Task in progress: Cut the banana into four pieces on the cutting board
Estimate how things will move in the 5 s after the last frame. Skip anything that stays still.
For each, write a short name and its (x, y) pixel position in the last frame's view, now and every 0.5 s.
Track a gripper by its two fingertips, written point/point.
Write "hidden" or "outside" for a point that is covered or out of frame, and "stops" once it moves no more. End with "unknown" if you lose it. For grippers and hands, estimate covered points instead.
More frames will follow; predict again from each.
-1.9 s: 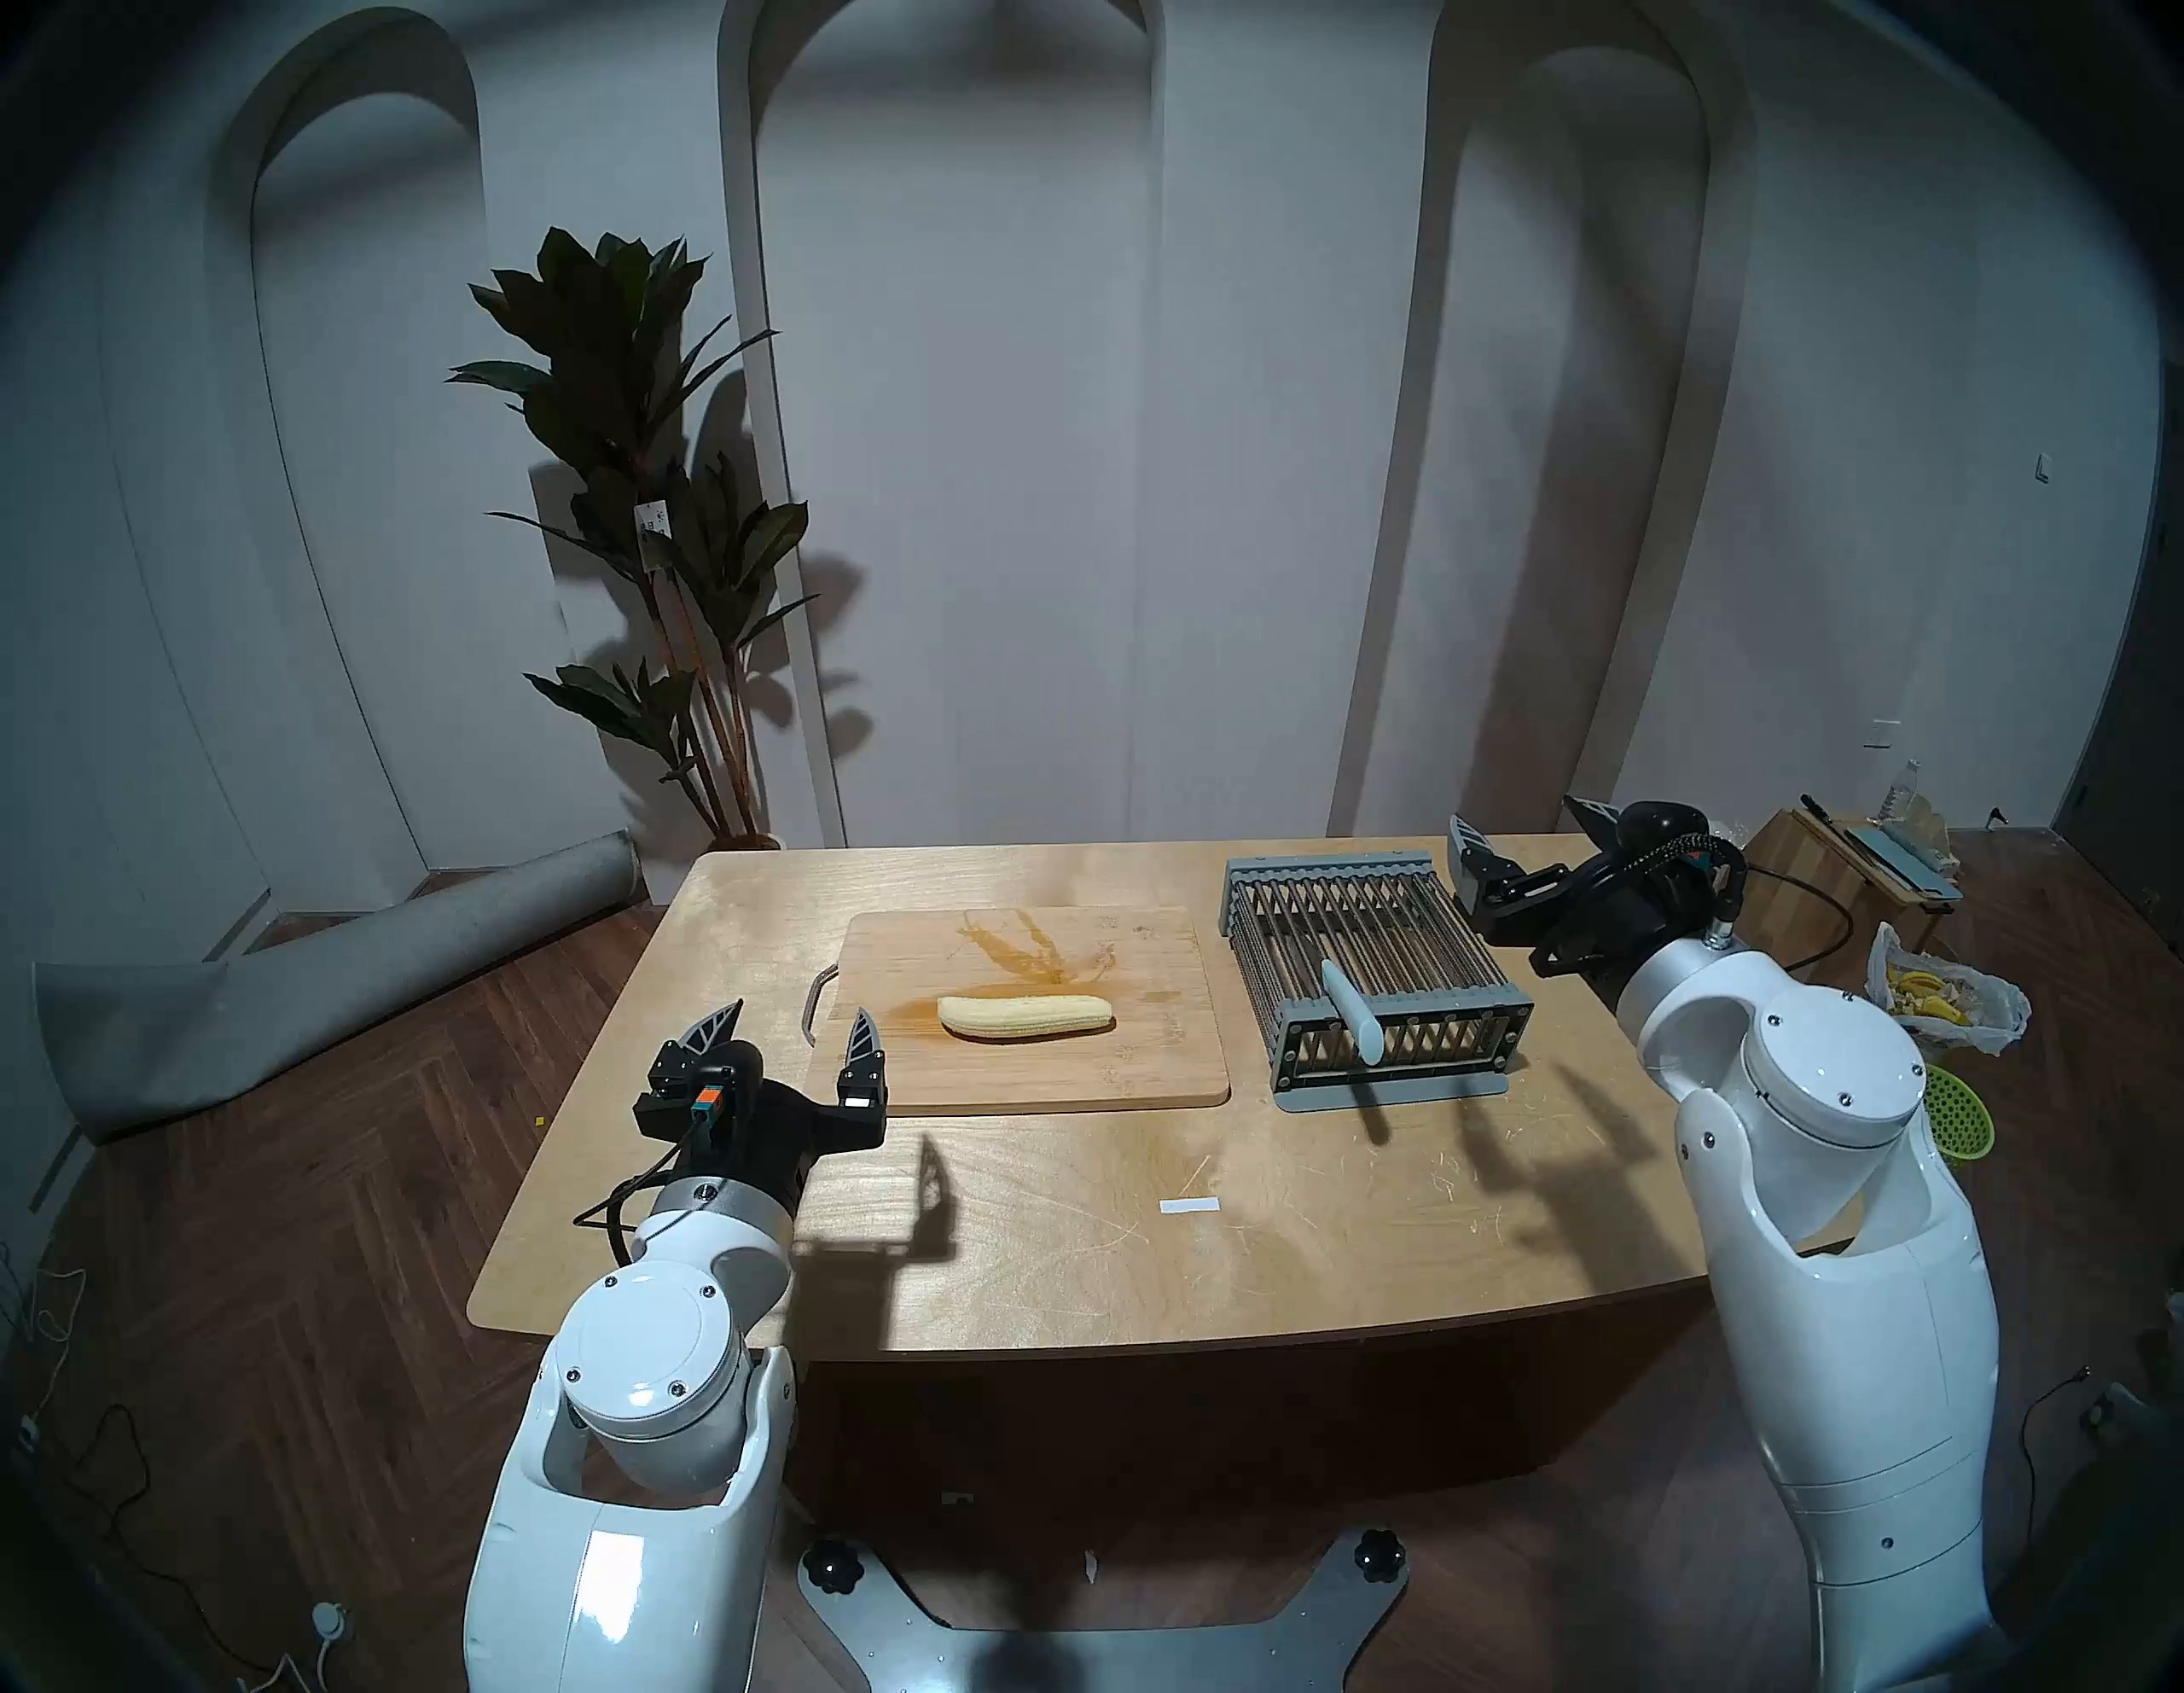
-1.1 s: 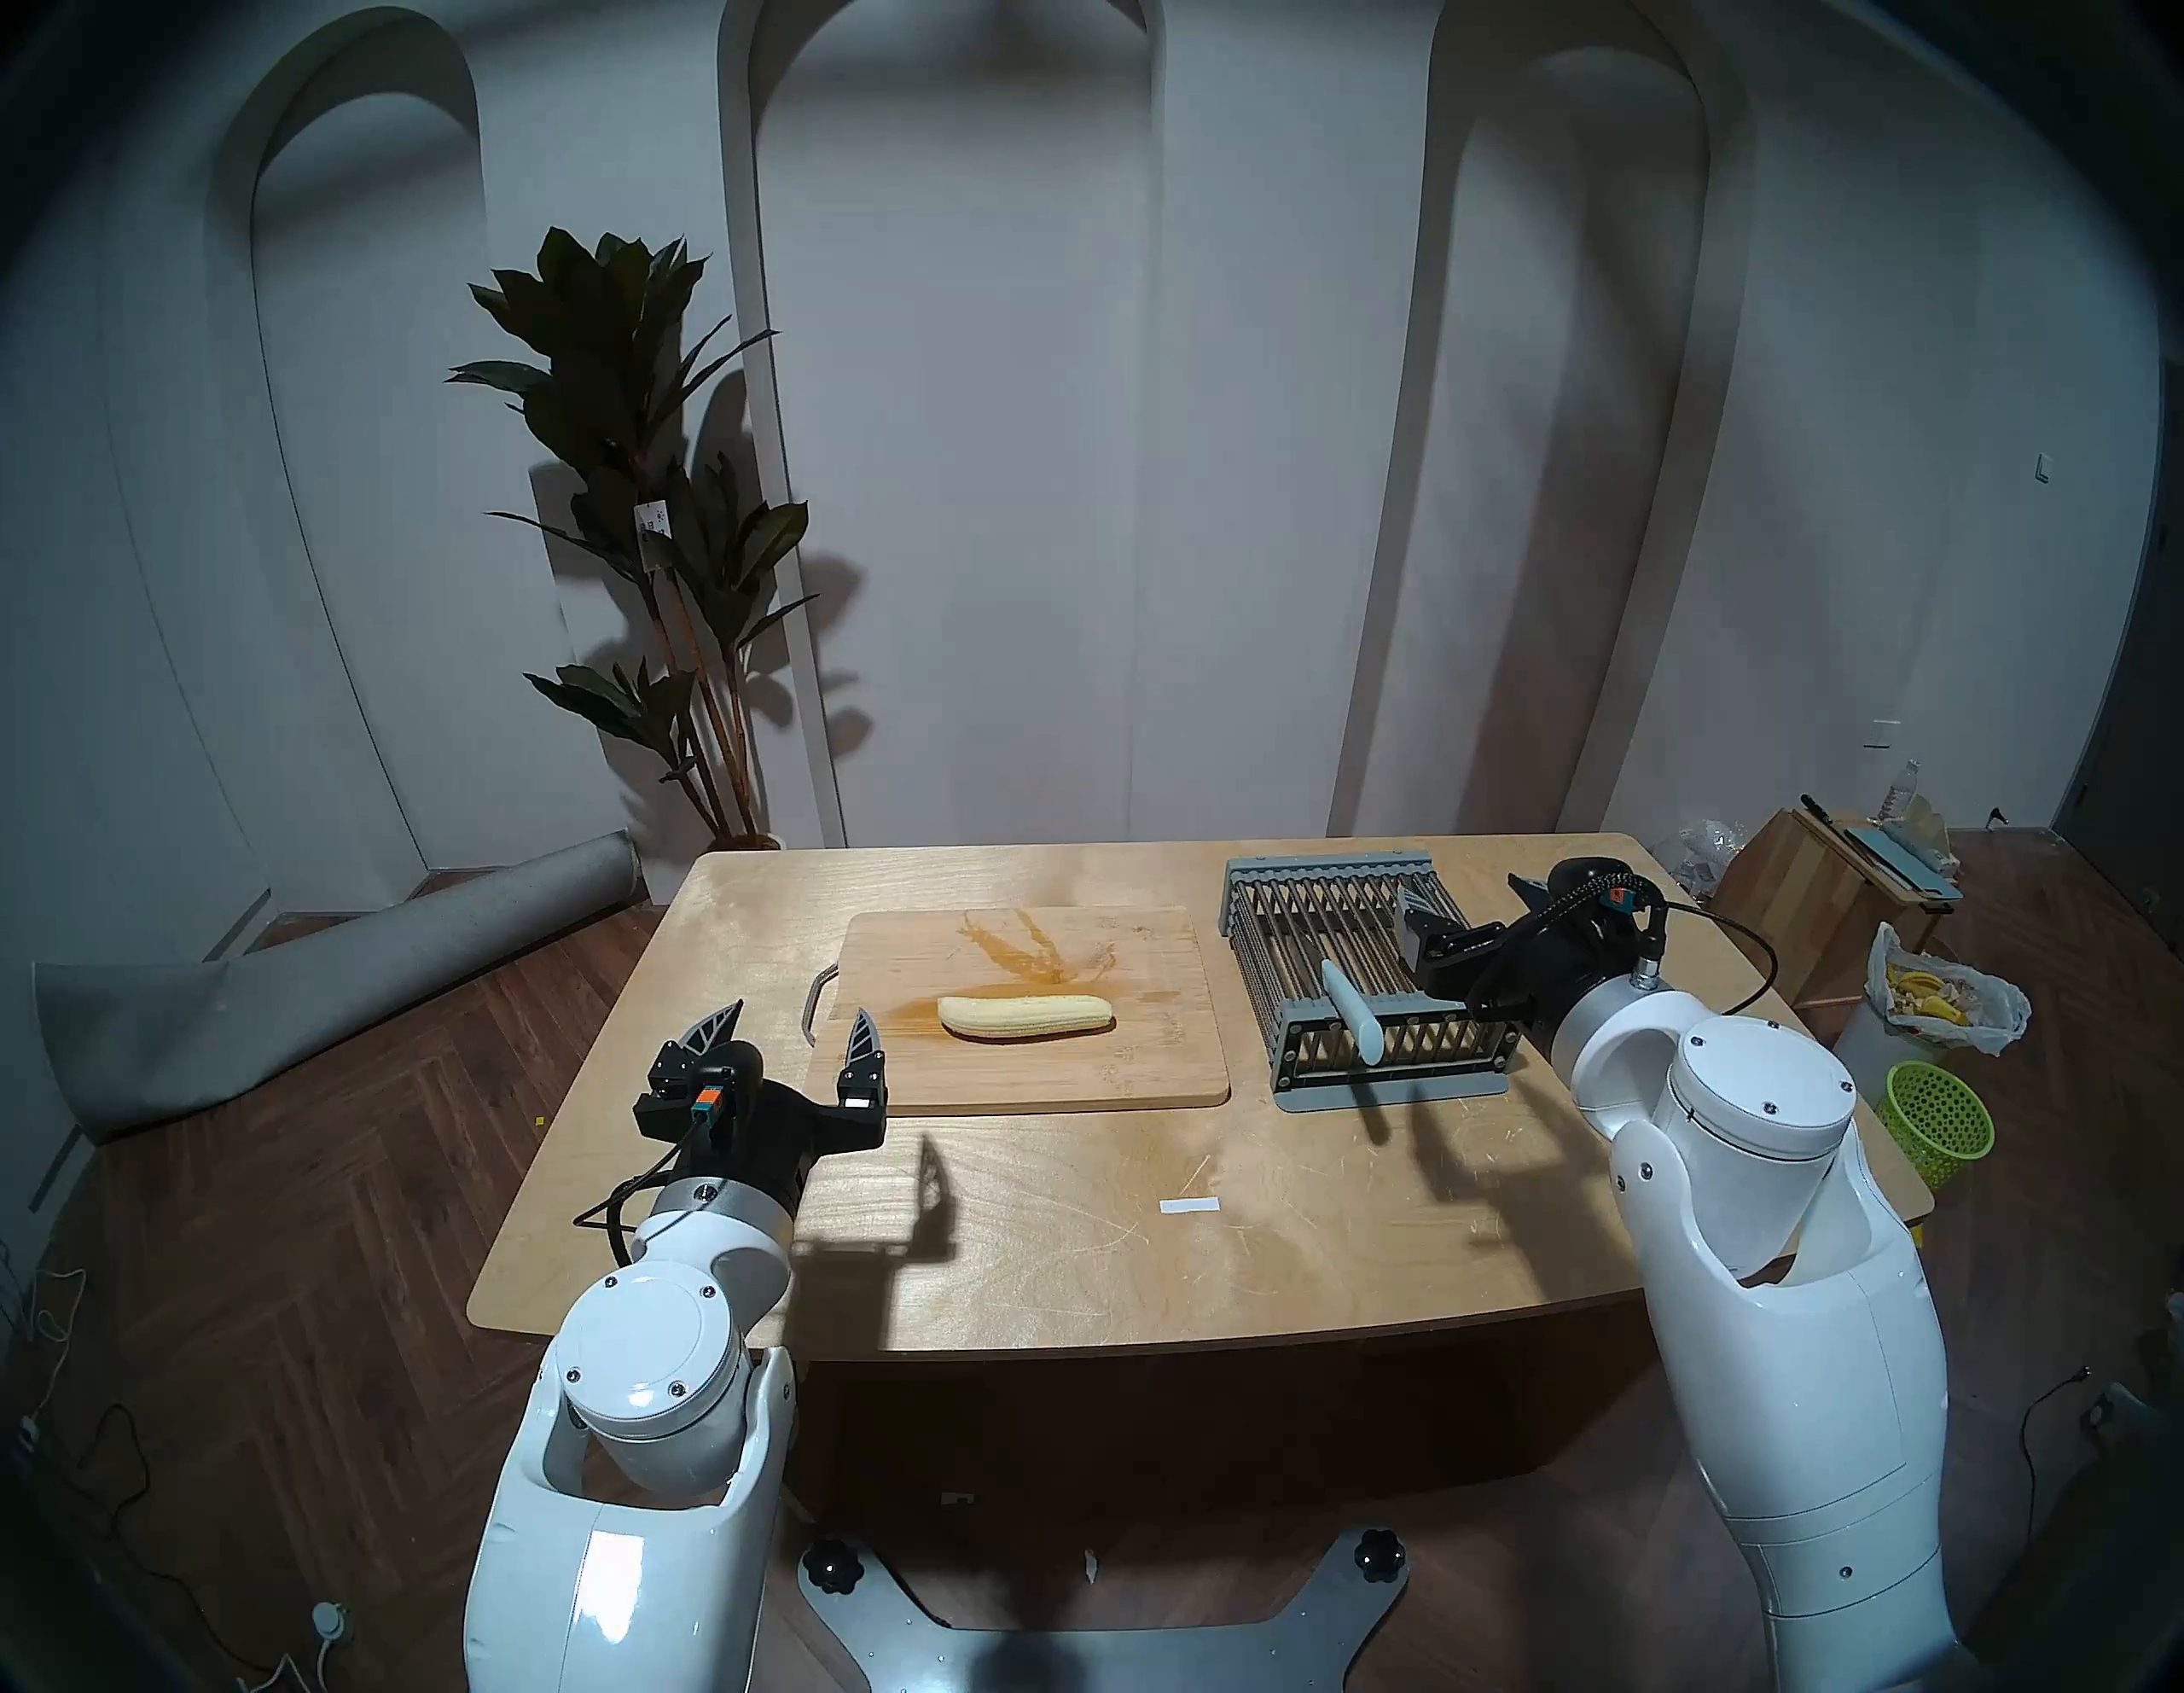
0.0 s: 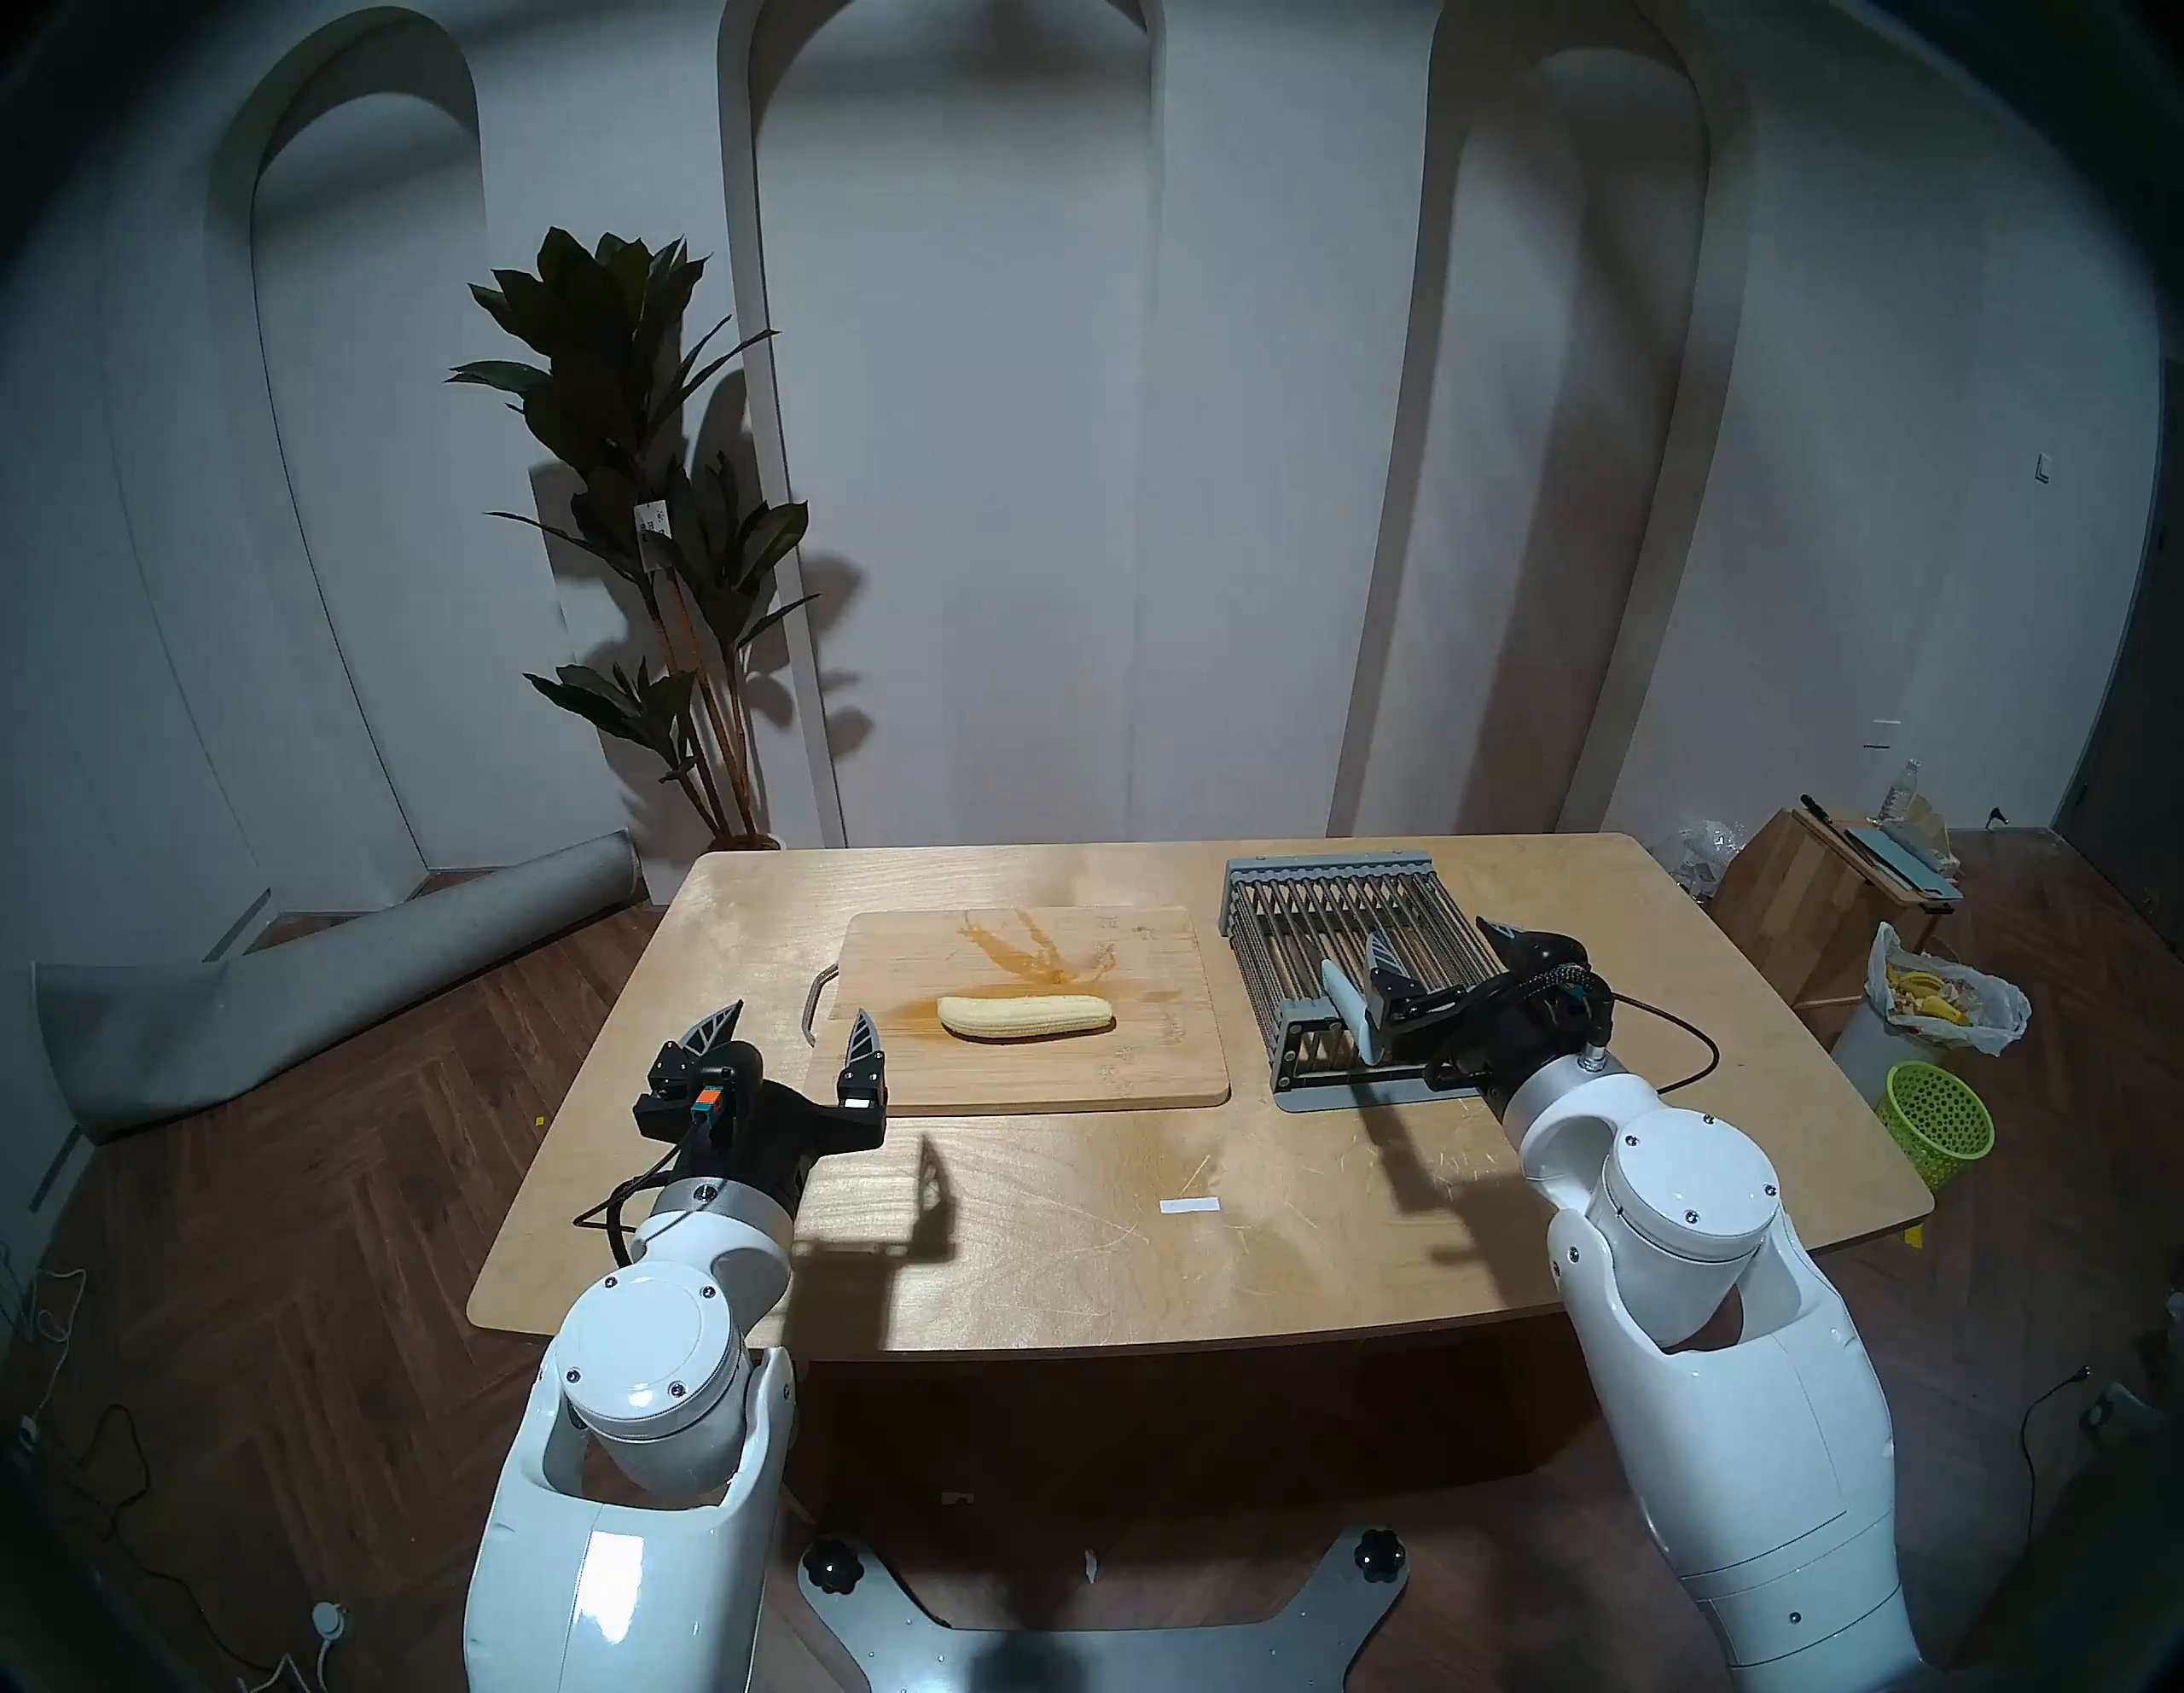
robot's right gripper: (1459, 922)/(1361, 937) (1452, 951)/(1354, 950) (1421, 948)/(1321, 948) (1401, 966)/(1303, 970) (1391, 966)/(1293, 970) (1373, 968)/(1276, 971) (1369, 969)/(1273, 972) (1388, 988)/(1292, 989) stops

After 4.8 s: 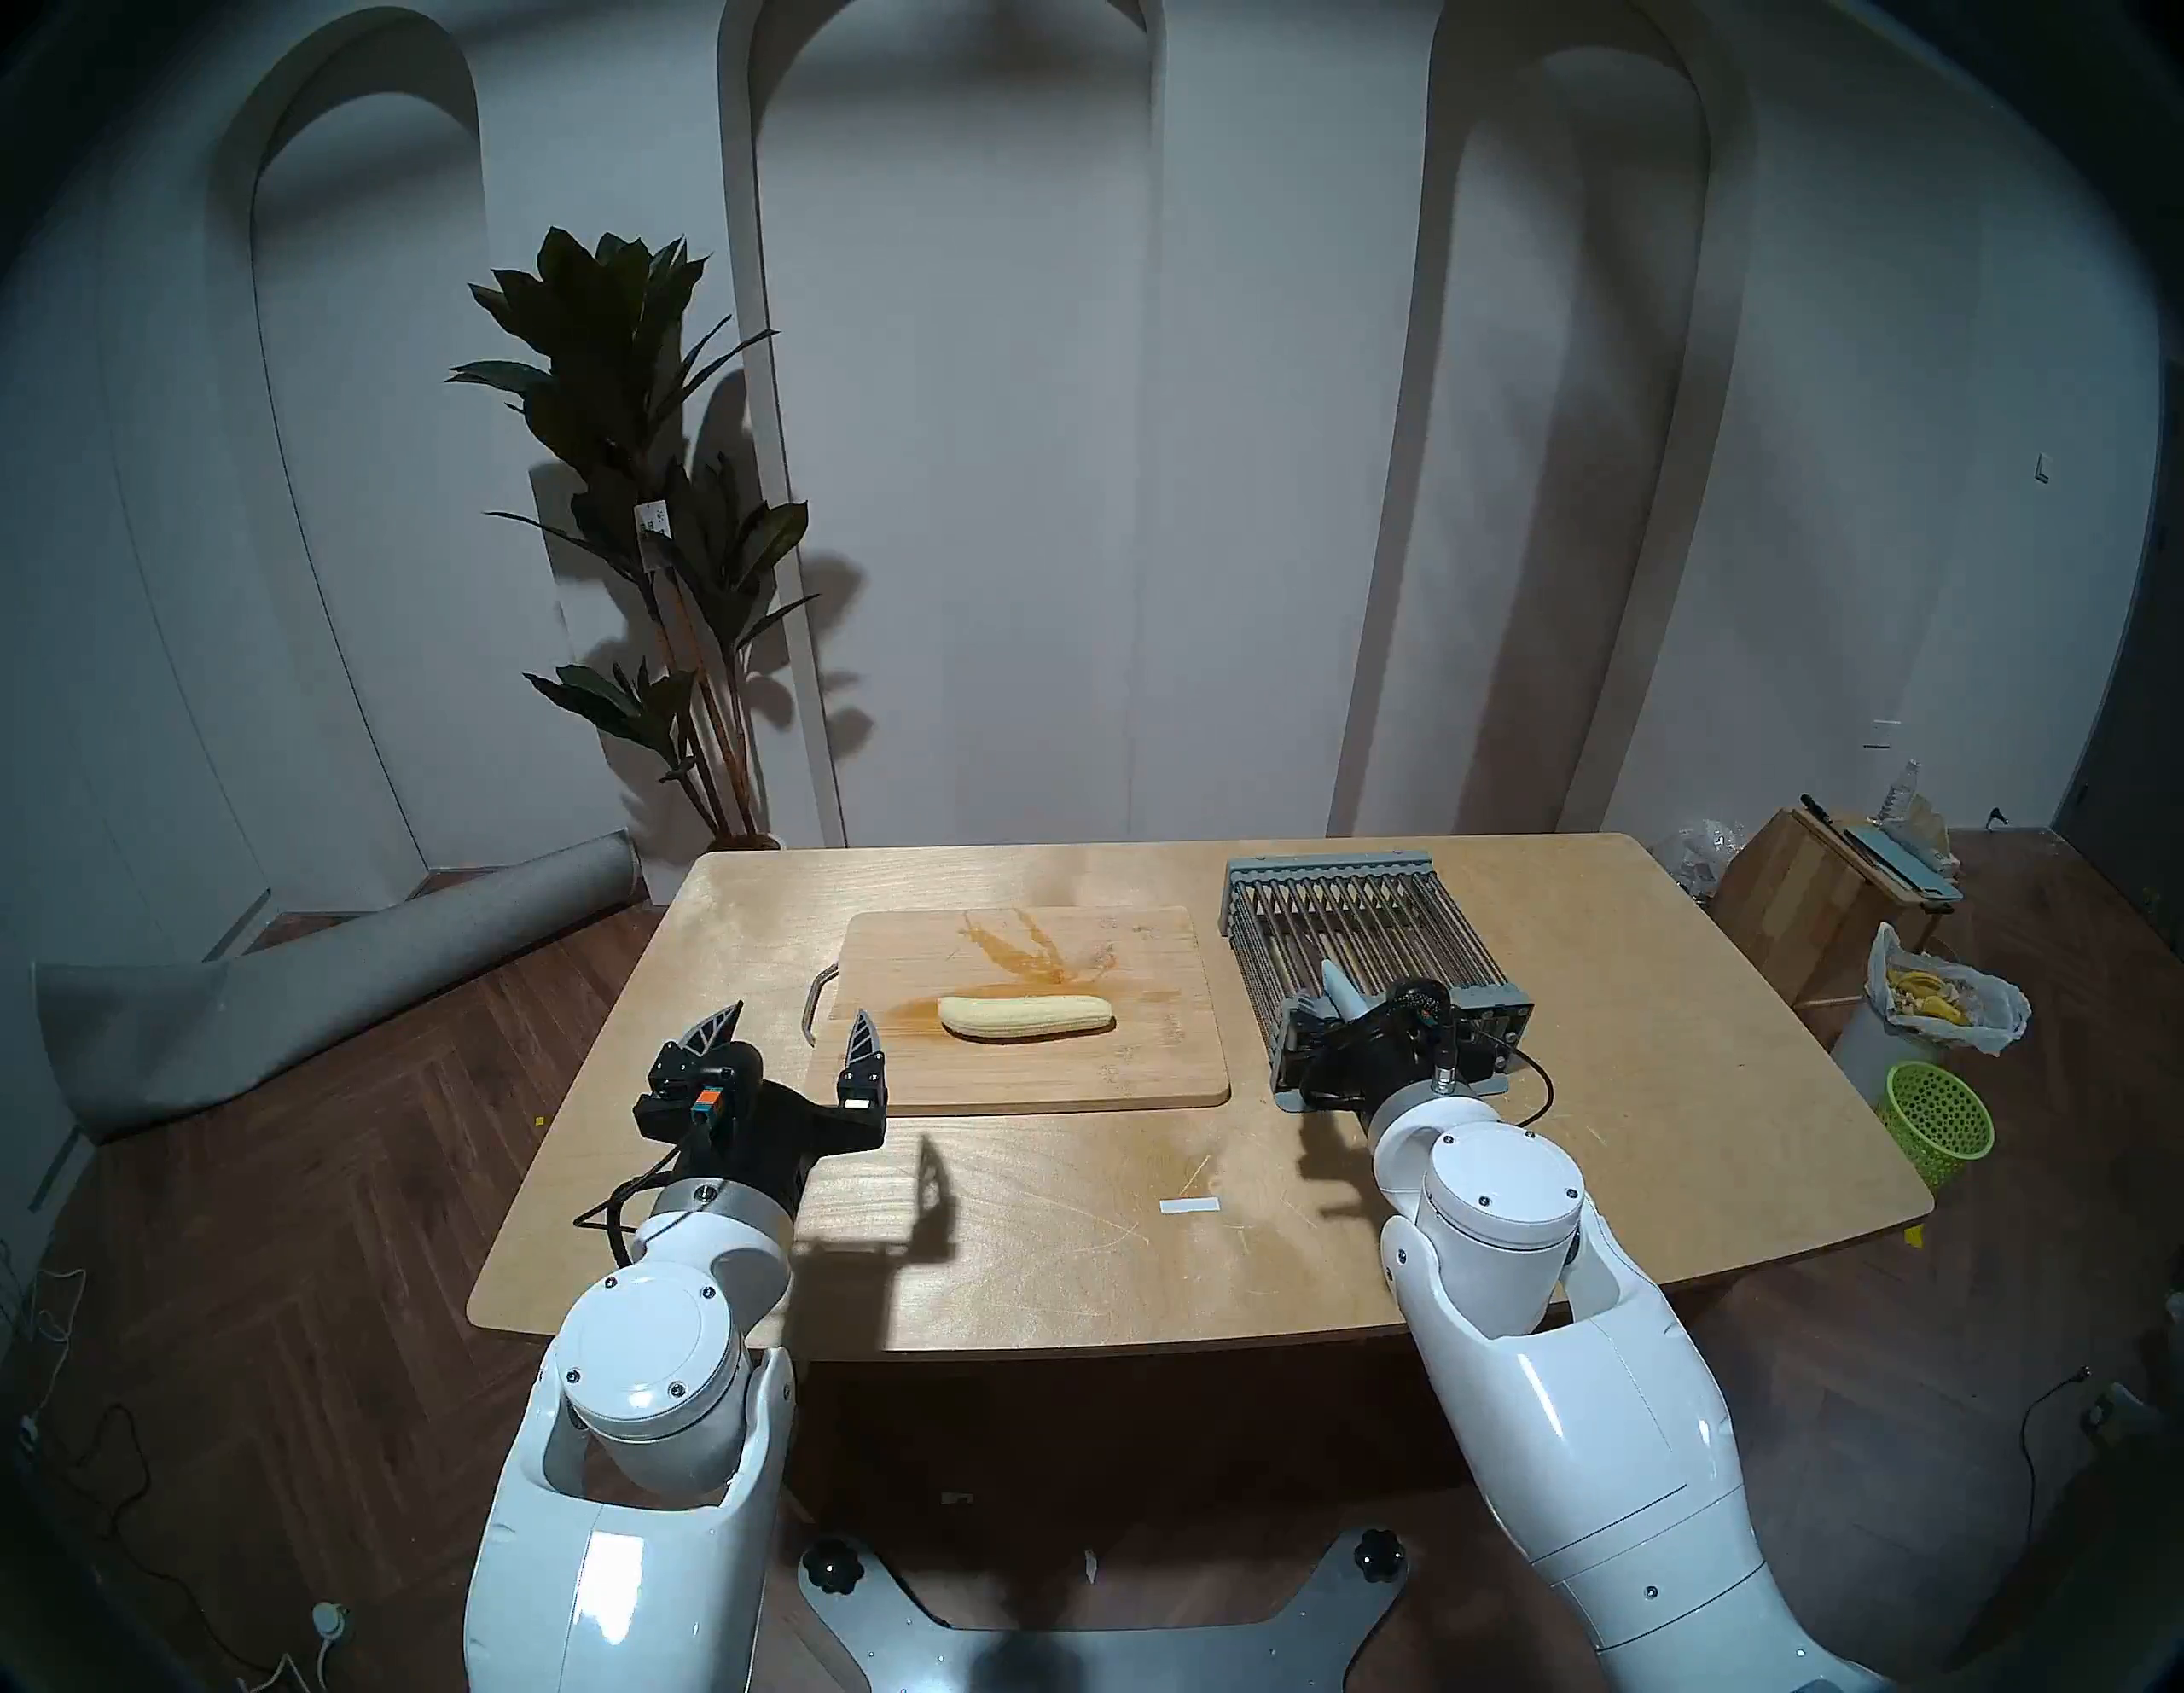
knife with light blue handle: (1334, 976) (1344, 968) (1355, 960) (1365, 952) (1385, 931) (1367, 896) (1299, 876) (1260, 885) (1220, 894) (1189, 909) (1162, 928)
robot's left gripper: (734, 1015)/(846, 1020) (734, 1015)/(846, 1020) (734, 1015)/(846, 1020) (734, 1015)/(846, 1020) (734, 1015)/(846, 1020) (734, 1015)/(846, 1020) (734, 1015)/(846, 1020) (626, 929)/(742, 929) (498, 777)/(622, 789) (528, 754)/(636, 776) (631, 681)/(717, 707)
robot's right gripper: (1381, 989)/(1286, 992) (1380, 999)/(1321, 1001) (1360, 999)/(1336, 1000) (1377, 968)/(1352, 968) (1406, 953)/(1380, 951) (1397, 911)/(1370, 910) (1317, 902)/(1293, 908) (1264, 908)/(1241, 917) (1252, 921)/(1230, 931) (1251, 929)/(1229, 940) (1212, 957)/(1189, 969)

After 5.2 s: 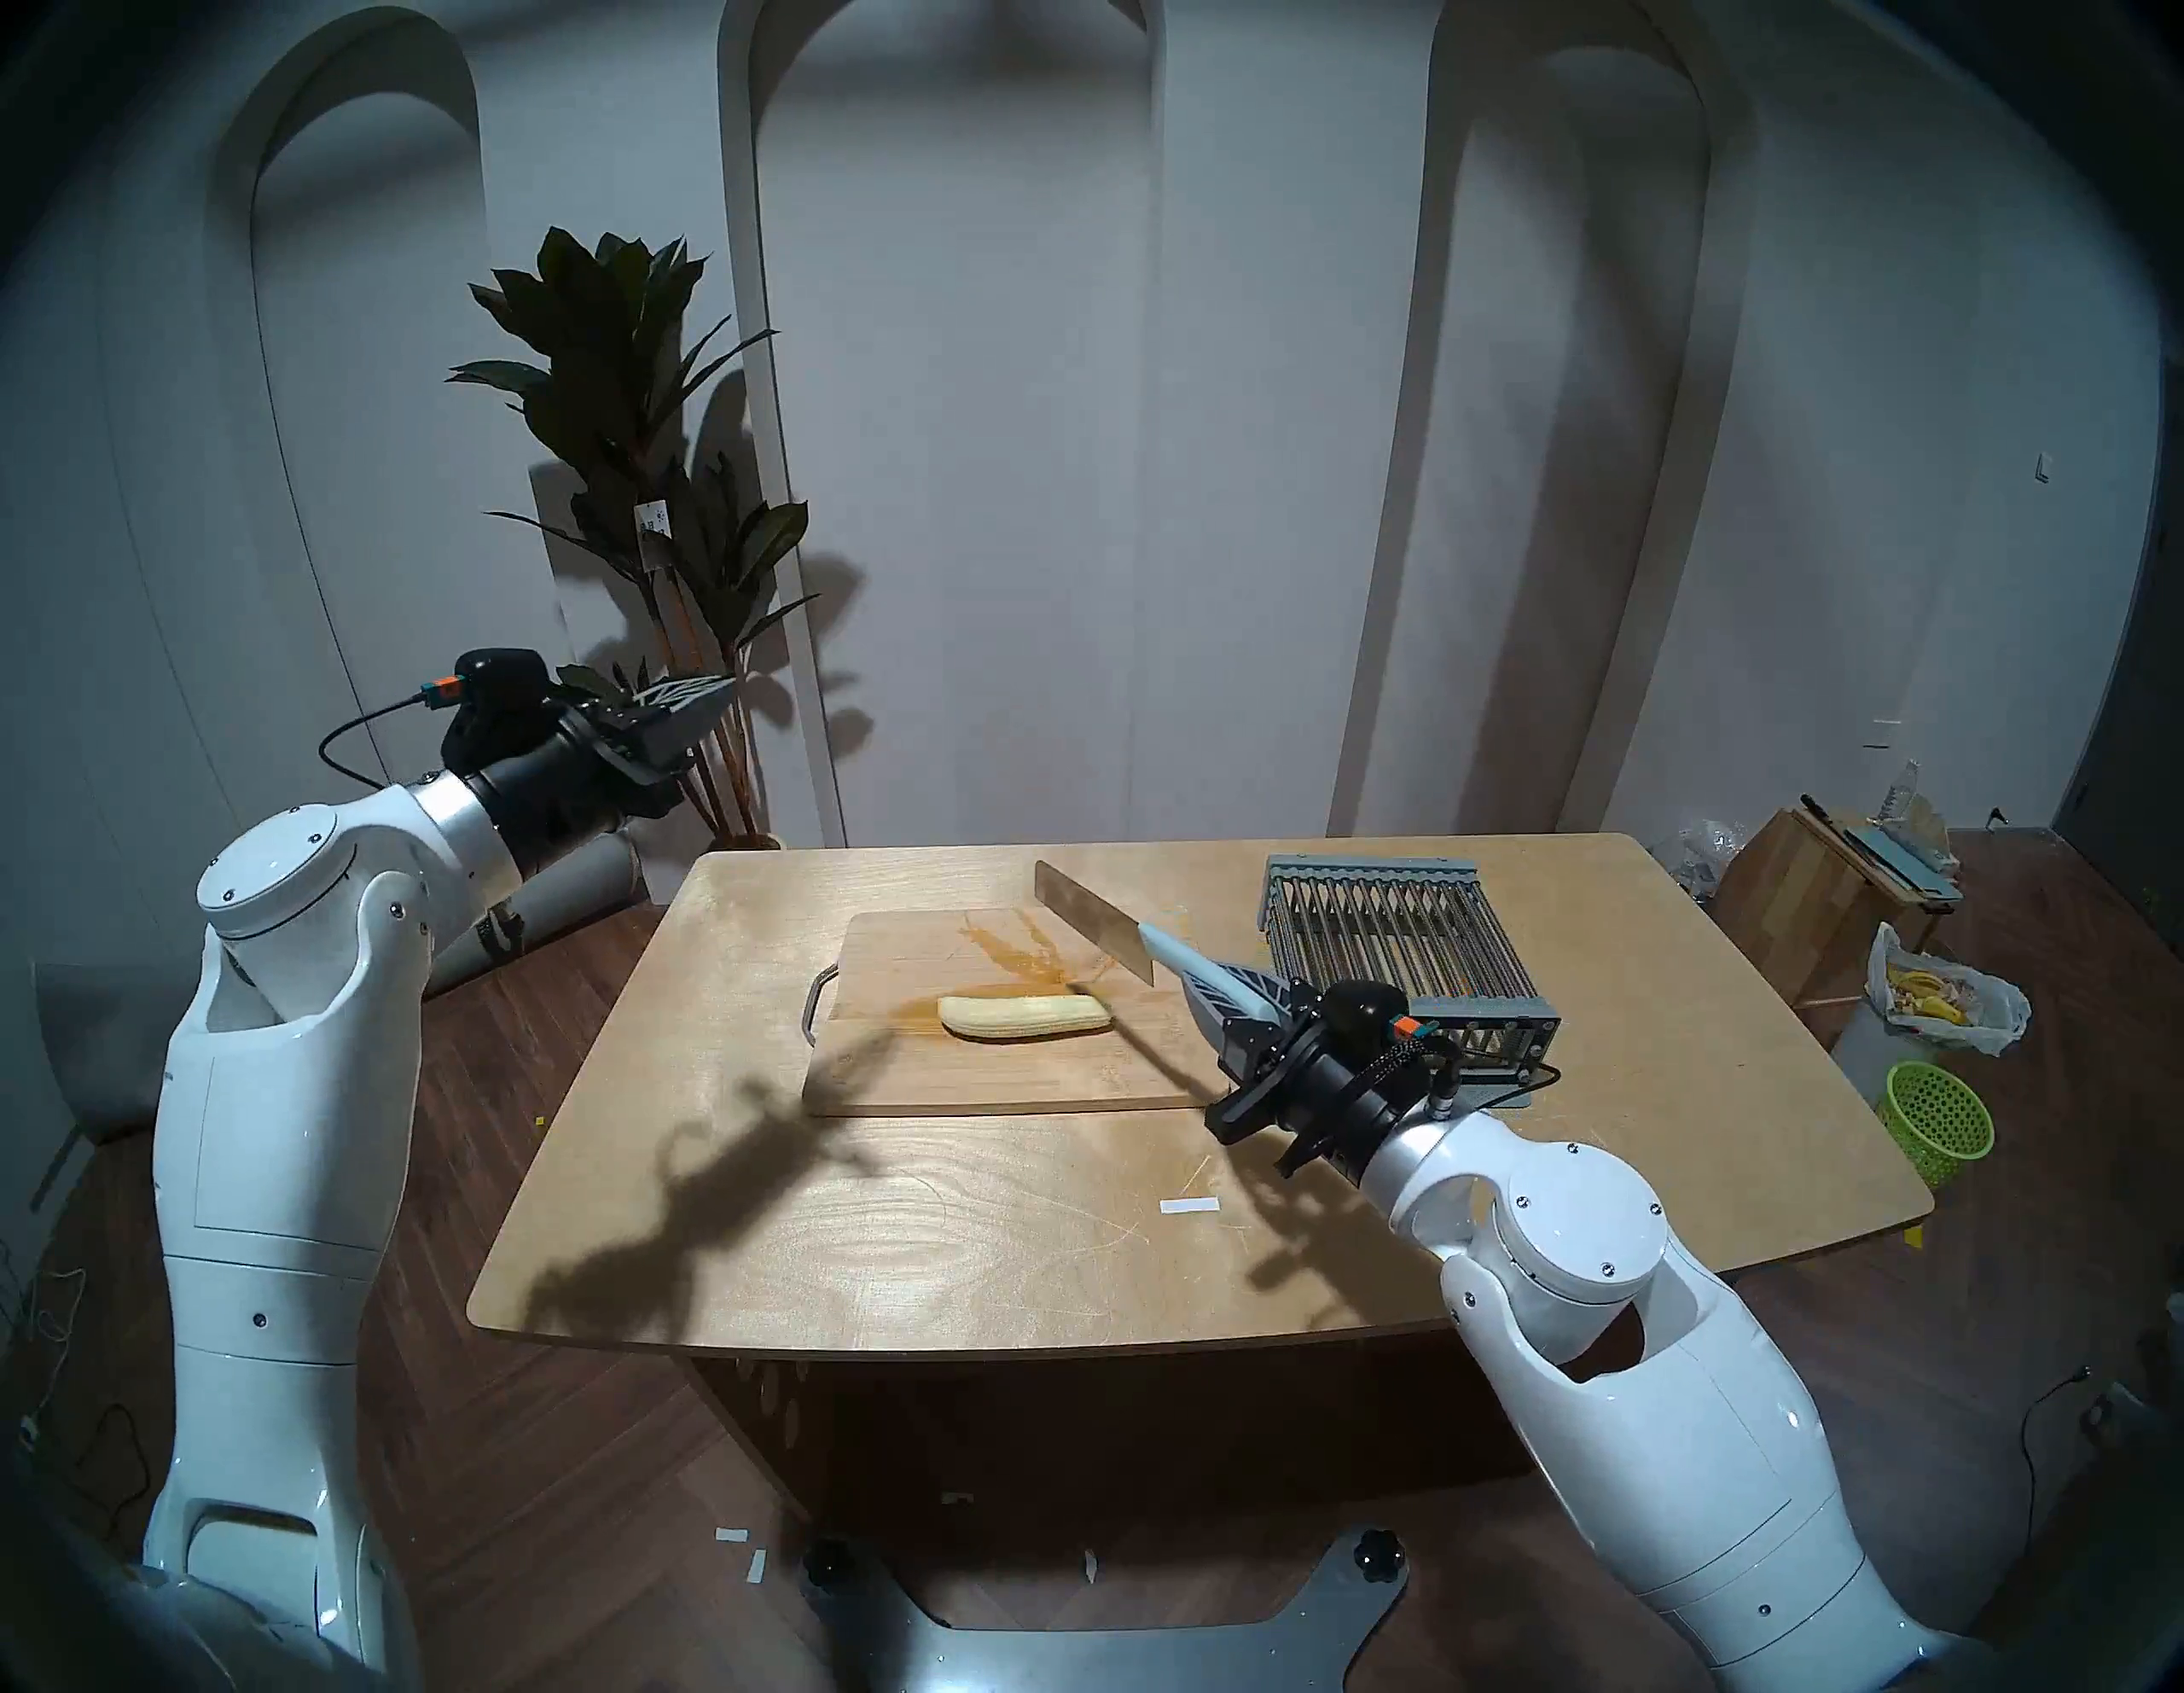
knife with light blue handle: (1147, 939) (1099, 976) (1051, 949) (1049, 937) (1048, 925) (1048, 932) (1024, 959) (1025, 974) (1029, 980) stops
robot's left gripper: (689, 678)/(763, 702) (753, 692)/(754, 692) (746, 705)/(746, 705) (815, 697)/(815, 696) (911, 737)/(911, 737) (904, 744)/(904, 744) (1006, 782)/(1006, 782) (1041, 854)/(1041, 854) (1019, 915)/(1020, 915) (1018, 885)/(1019, 885) (1038, 947)/(1038, 947)
robot's right gripper: (1193, 970)/(1171, 982) (1143, 1005)/(1121, 1020) (1094, 973)/(1073, 990) (1072, 973)/(1050, 991) (1089, 951)/(1066, 966) (1086, 974)/(1063, 984) (1060, 999)/(1037, 1009) (1065, 1011)/(1042, 1021) (1069, 1017)/(1047, 1027) (1063, 1023)/(1040, 1033) (1055, 1031)/(1033, 1041)

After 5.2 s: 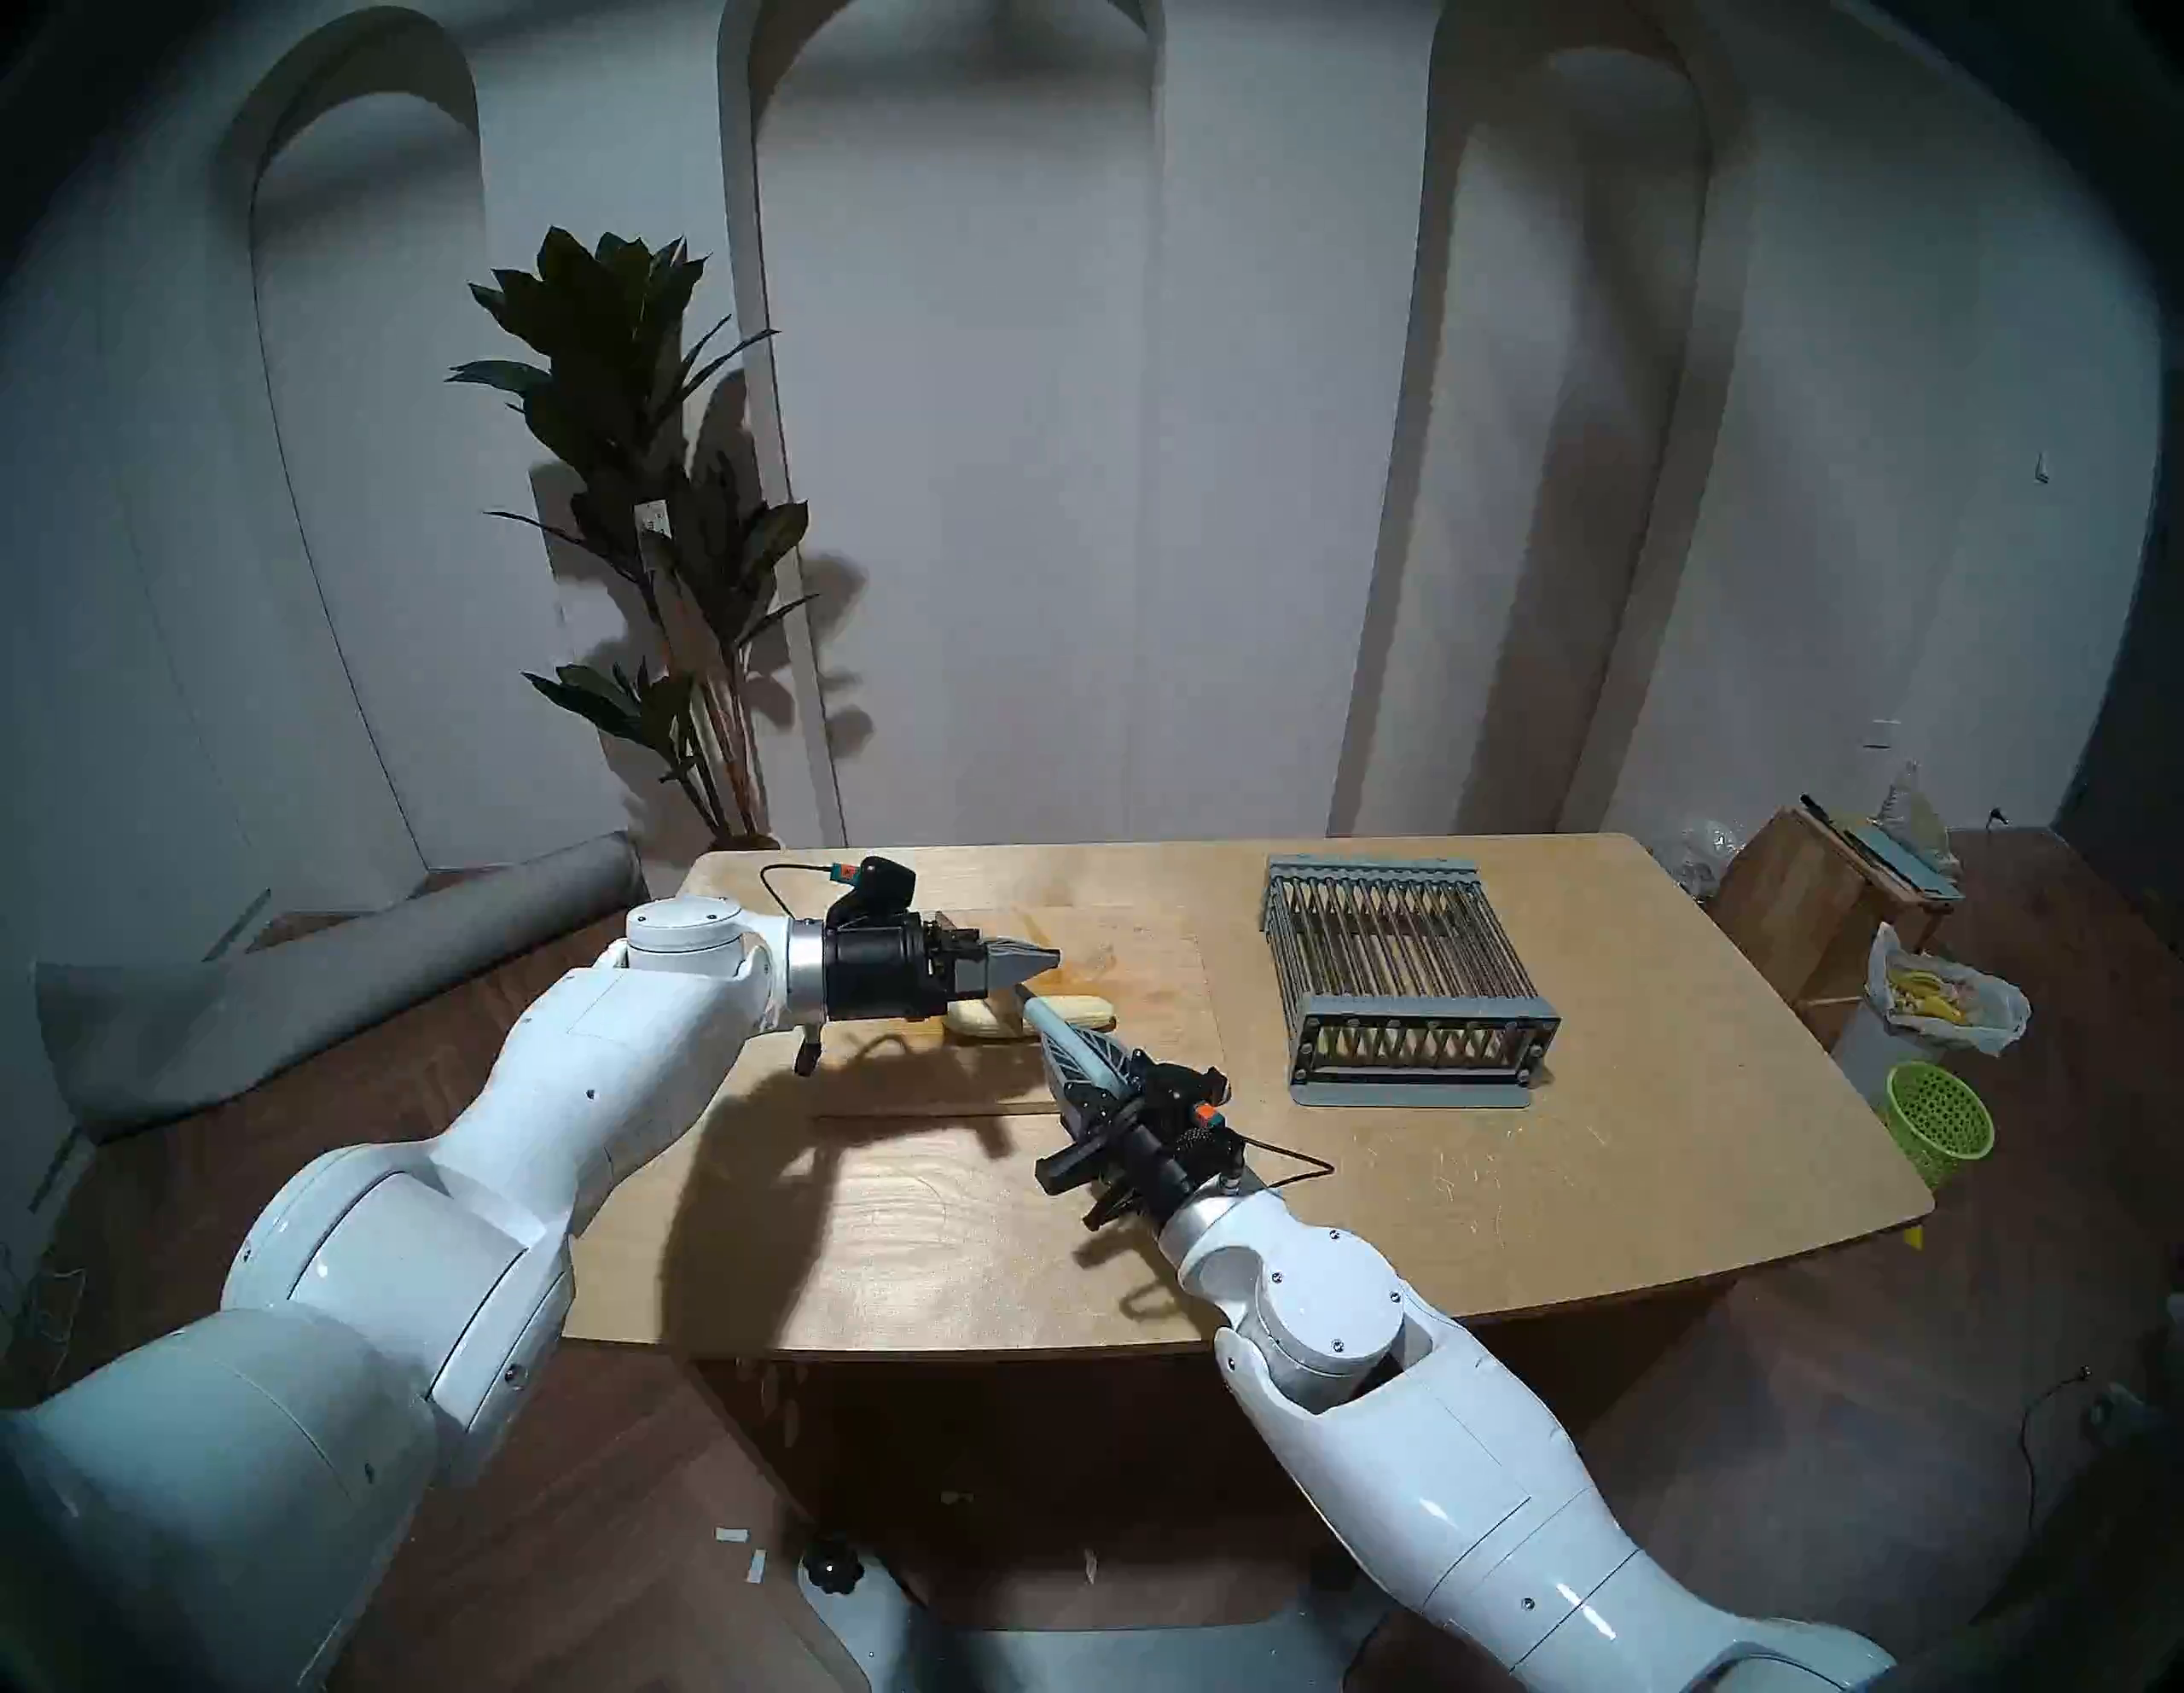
knife with light blue handle: (1027, 1003) (1027, 1014) (1027, 1024) (1027, 1041) (1036, 1054) (1046, 1051) (1045, 1022) (1039, 975) (1070, 969) (1096, 982) (1102, 992)
robot's left gripper: (1043, 963)/(1044, 964) (1037, 993)/(1038, 994) (1037, 1003)/(1038, 1005) (1037, 1027)/(1038, 1028) (1047, 1042)/(1048, 1043) (1061, 1037)/(1062, 1038) (1038, 991)/(1040, 992) (993, 901)/(994, 902) (1021, 893)/(1022, 894) (1138, 901)/(1139, 902) (1182, 887)/(1183, 888)
robot's right gripper: (1053, 1033)/(1031, 1043) (1053, 1042)/(1031, 1052) (1057, 1050)/(1034, 1061) (1059, 1070)/(1037, 1080) (1068, 1092)/(1047, 1101) (1085, 1084)/(1064, 1093) (1083, 1038)/(1062, 1047) (1071, 991)/(1049, 1002) (1108, 991)/(1085, 1001) (1139, 1014)/(1116, 1024) (1142, 1022)/(1119, 1032)

